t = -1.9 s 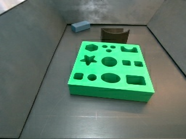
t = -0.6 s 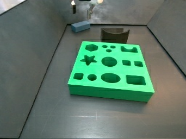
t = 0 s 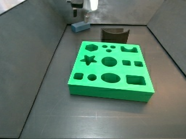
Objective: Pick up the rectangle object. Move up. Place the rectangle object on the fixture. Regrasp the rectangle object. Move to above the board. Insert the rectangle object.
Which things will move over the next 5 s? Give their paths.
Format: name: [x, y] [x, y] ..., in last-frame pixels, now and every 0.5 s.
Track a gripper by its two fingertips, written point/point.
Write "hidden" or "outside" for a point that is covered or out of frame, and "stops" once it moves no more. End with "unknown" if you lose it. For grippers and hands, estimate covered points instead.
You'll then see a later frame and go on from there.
blue rectangular block: [81, 26] [81, 26] [81, 26] [81, 26] [81, 26] [81, 22] [81, 17] hidden hidden hidden hidden
gripper: [86, 23]/[76, 18] [82, 28]/[74, 23] [82, 32]/[74, 27] [79, 31]/[76, 29] [80, 31]/[76, 28] [80, 27]/[76, 24] [80, 19]/[76, 17] [79, 9]/[75, 7] outside outside outside

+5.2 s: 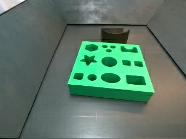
blue rectangular block: hidden hidden [112, 1] [116, 4] [116, 10] [115, 26] [115, 31] stops
gripper: outside outside [118, 3]/[109, 4] [124, 4]/[114, 4] [122, 13]/[113, 13] [120, 29]/[112, 29] [120, 32]/[113, 32] [126, 31]/[108, 30] [129, 17]/[110, 17] [132, 5]/[112, 5] [134, 1]/outside

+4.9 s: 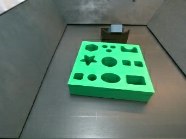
blue rectangular block: [115, 31] [115, 31] [115, 31] [115, 31] [115, 31] [115, 31] [115, 31] [115, 31] [114, 31] [114, 30] [116, 24]
gripper: [134, 1]/outside [133, 1]/outside [132, 1]/outside outside outside outside [126, 8]/[106, 7] [123, 21]/[106, 21] [123, 29]/[106, 29] [123, 29]/[106, 29] [121, 22]/[113, 23]

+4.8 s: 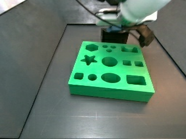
blue rectangular block: [114, 29] [118, 17] [121, 3] hidden hidden hidden [99, 0] [104, 0] [115, 14] [123, 26] [130, 37]
gripper: [119, 27]/[111, 28] [123, 14]/[115, 15] outside/[117, 0] outside outside outside outside outside [126, 2]/[109, 1] [133, 20]/[116, 20] [139, 28]/[122, 27]

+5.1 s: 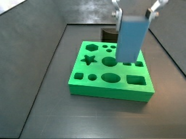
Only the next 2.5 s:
blue rectangular block: [131, 40] [136, 52] [141, 65] [147, 65] [142, 65] [138, 69]
gripper: [140, 30]/[123, 30] [144, 43]/[129, 43] [149, 58]/[134, 58] [154, 56]/[139, 56] [149, 56]/[134, 56] [145, 62]/[130, 62]

